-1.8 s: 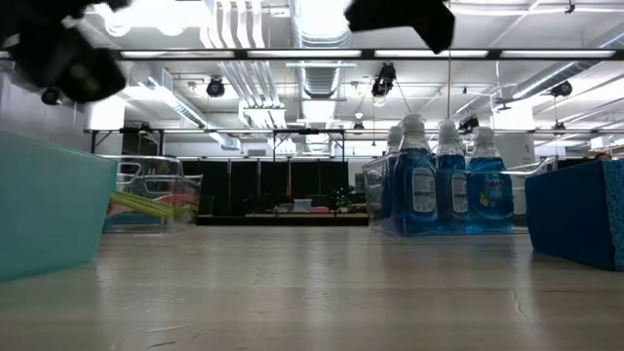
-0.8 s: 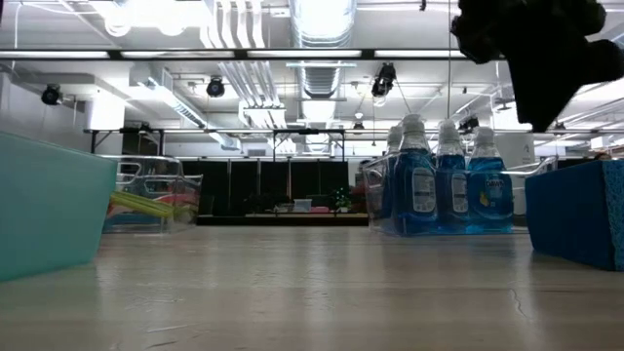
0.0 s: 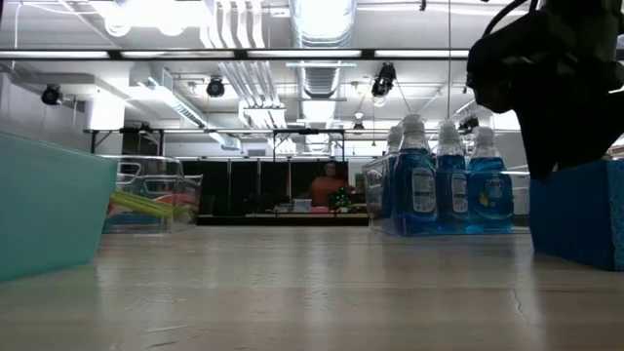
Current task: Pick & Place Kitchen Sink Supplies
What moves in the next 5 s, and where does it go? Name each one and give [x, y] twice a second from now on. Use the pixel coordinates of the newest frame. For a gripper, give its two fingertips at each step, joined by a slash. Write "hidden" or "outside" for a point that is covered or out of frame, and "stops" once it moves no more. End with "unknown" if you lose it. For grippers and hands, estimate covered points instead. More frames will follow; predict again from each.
blue sponge: [586, 214] [590, 211] [552, 192] hidden hidden hidden hidden hidden hidden hidden hidden
robot's right gripper: [541, 176]/[567, 187] [540, 190]/[560, 199] [510, 176]/[514, 179] [397, 77]/[398, 78] outside outside outside outside outside outside outside

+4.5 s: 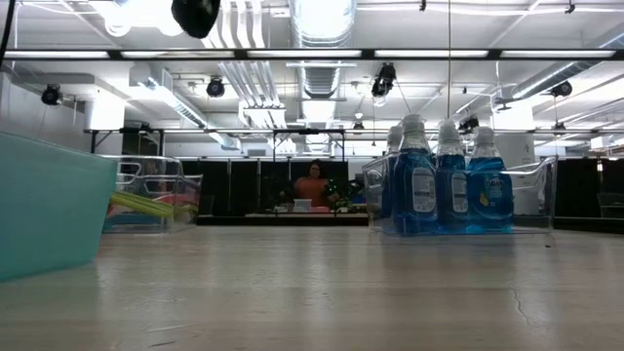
robot's left gripper: outside outside outside outside outside outside outside outside outside [146, 83]/[137, 69] [152, 18]/[152, 18]
robot's right gripper: outside outside outside outside outside outside outside outside outside outside [308, 27]/[308, 27]

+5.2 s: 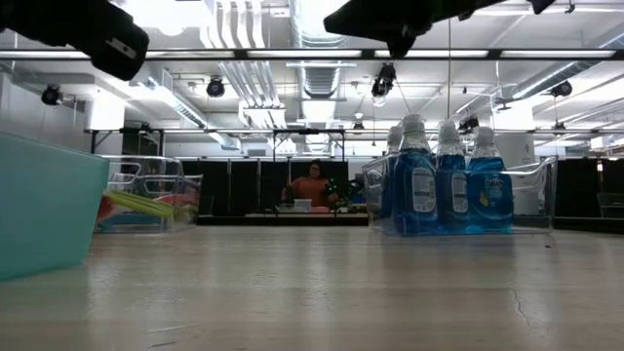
robot's left gripper: [132, 17]/[132, 16] [92, 16]/[92, 16] [68, 11]/[68, 11] [70, 28]/[70, 28] [74, 29]/[74, 29] [87, 40]/[87, 40] stops
robot's right gripper: [322, 26]/[322, 26] [360, 23]/[360, 23] [408, 50]/[408, 50] [467, 48]/[467, 48] [487, 59]/[487, 59] stops

